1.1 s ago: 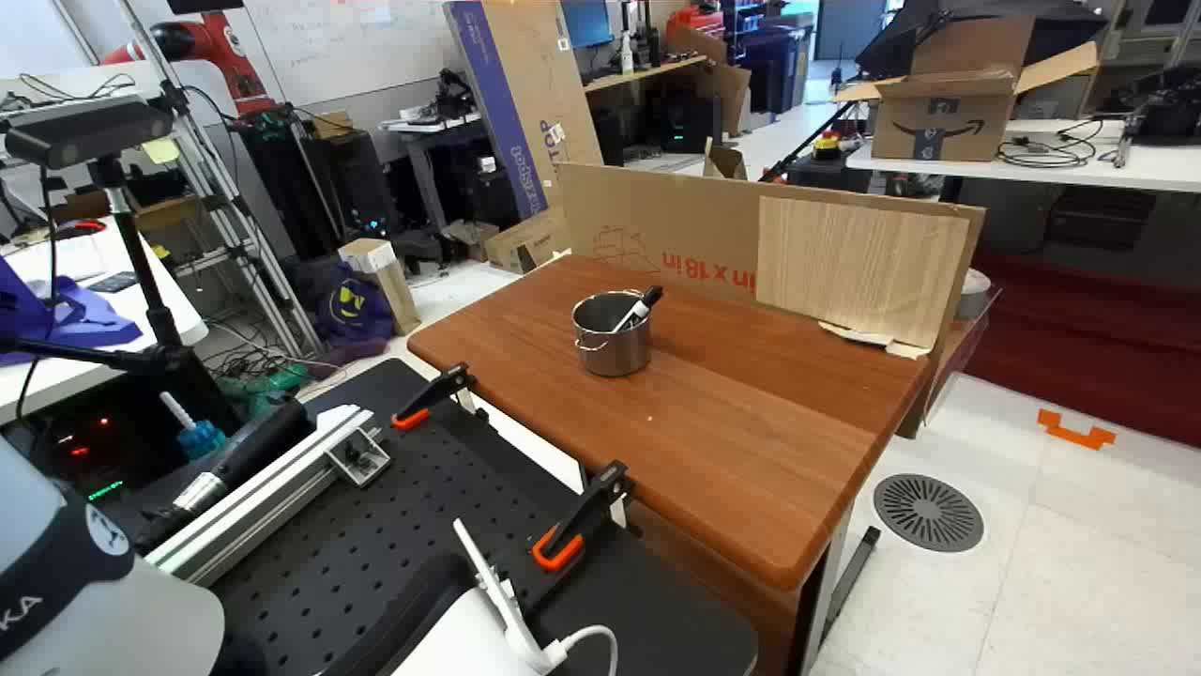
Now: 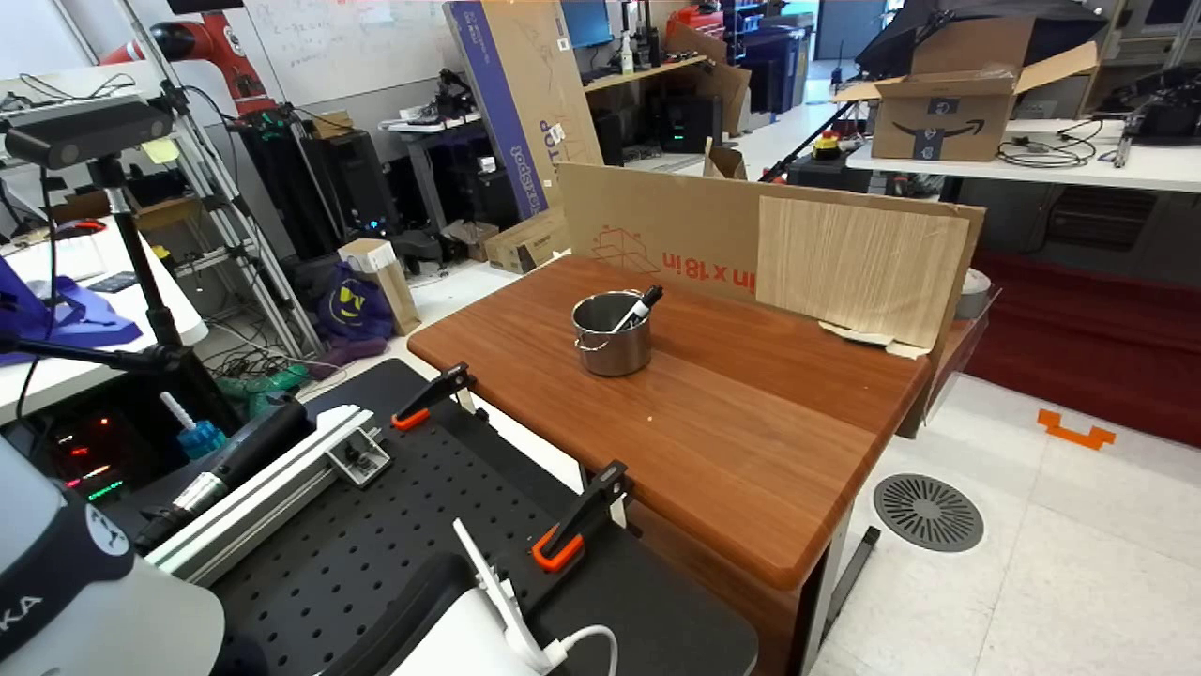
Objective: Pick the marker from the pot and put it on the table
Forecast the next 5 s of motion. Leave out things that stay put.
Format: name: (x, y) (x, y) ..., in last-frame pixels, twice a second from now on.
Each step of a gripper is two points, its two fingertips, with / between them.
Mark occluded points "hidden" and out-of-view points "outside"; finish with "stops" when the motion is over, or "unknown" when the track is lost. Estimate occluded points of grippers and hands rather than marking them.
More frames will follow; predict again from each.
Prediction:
gripper: outside outside outside outside (496, 67)/(474, 45) (566, 162)/(550, 124) (614, 204)/(601, 160) (650, 257)/(639, 213) (653, 292)/(644, 250) (658, 312)/(650, 273) (657, 318)/(652, 292)

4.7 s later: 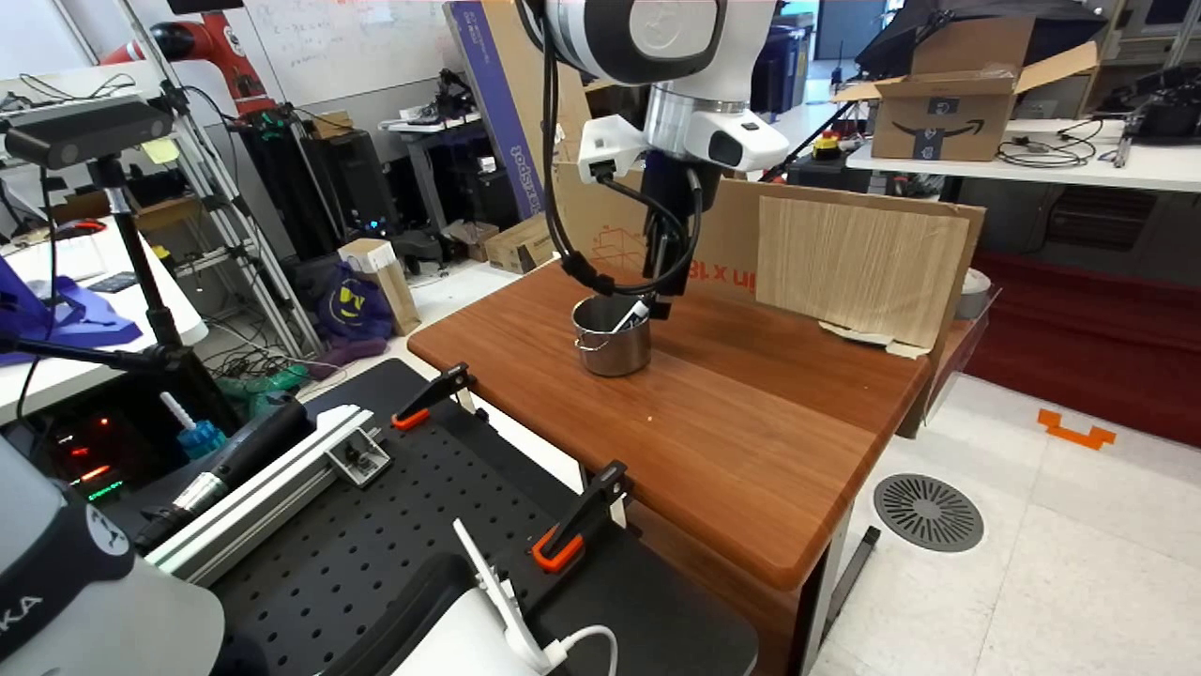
white marker with black cap: (627, 321) (625, 321) (625, 317) (633, 282) (662, 255) (704, 284) (733, 344) (734, 365) (737, 374) (739, 379) (743, 391)
gripper: (658, 317)/(651, 280) (657, 314)/(654, 297) (659, 308)/(657, 300) (666, 281)/(664, 273) (695, 225)/(692, 217) (751, 264)/(748, 255) (776, 334)/(772, 324) (783, 367)/(779, 358) (785, 386)/(782, 376) (789, 389)/(781, 368) (795, 397)/(778, 352)

